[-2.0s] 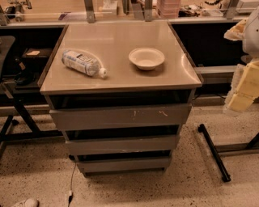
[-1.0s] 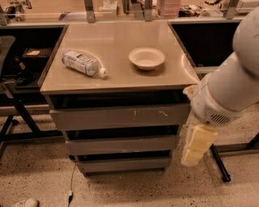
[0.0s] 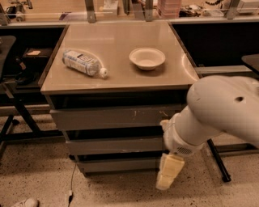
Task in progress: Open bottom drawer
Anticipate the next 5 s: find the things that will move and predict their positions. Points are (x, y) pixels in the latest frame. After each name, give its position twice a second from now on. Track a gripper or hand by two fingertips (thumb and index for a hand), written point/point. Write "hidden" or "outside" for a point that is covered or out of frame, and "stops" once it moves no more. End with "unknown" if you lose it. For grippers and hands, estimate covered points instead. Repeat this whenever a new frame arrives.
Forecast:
robot gripper: (161, 123)/(161, 188) (147, 141)/(145, 198) (142, 147)/(138, 199) (139, 155)/(133, 203) (140, 160)/(133, 201) (140, 161)/(134, 200) (141, 161)/(134, 199) (142, 161)/(136, 196) (143, 161)/(137, 192) (144, 160)/(139, 189) (145, 159)/(140, 186)

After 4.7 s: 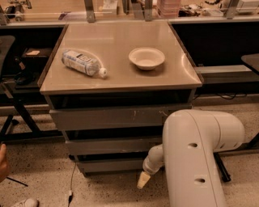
gray drawer: (124, 163) (124, 163) (124, 163) (124, 163) (124, 163) (124, 164) (124, 167) (125, 169) stops
robot gripper: (145, 159)/(139, 188) (145, 158)/(140, 186) (145, 157)/(140, 183) (145, 158)/(140, 183) (144, 160)/(139, 186) (143, 163)/(138, 189) (143, 167)/(138, 194) (144, 172)/(139, 201) (144, 175)/(140, 205) (140, 170)/(136, 200) (138, 171)/(135, 200)
human hand: (0, 156)/(3, 144) (0, 155)/(8, 144) (0, 154)/(13, 143) (0, 157)/(13, 146) (0, 167)/(6, 156) outside outside outside outside outside outside

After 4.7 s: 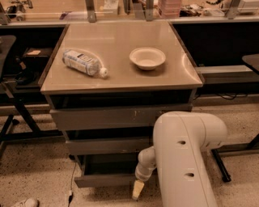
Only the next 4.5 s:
gray drawer: (125, 170) (125, 170) (125, 172) (125, 174) (125, 177) (125, 179) (125, 181) (126, 181) (126, 184) (126, 186)
robot gripper: (139, 170)/(135, 199) (138, 172)/(135, 200) (138, 176)/(137, 204) (140, 180)/(139, 205) (141, 183)/(140, 205) (142, 185)/(142, 205) (145, 189)/(144, 205) (147, 192)/(147, 205) outside outside

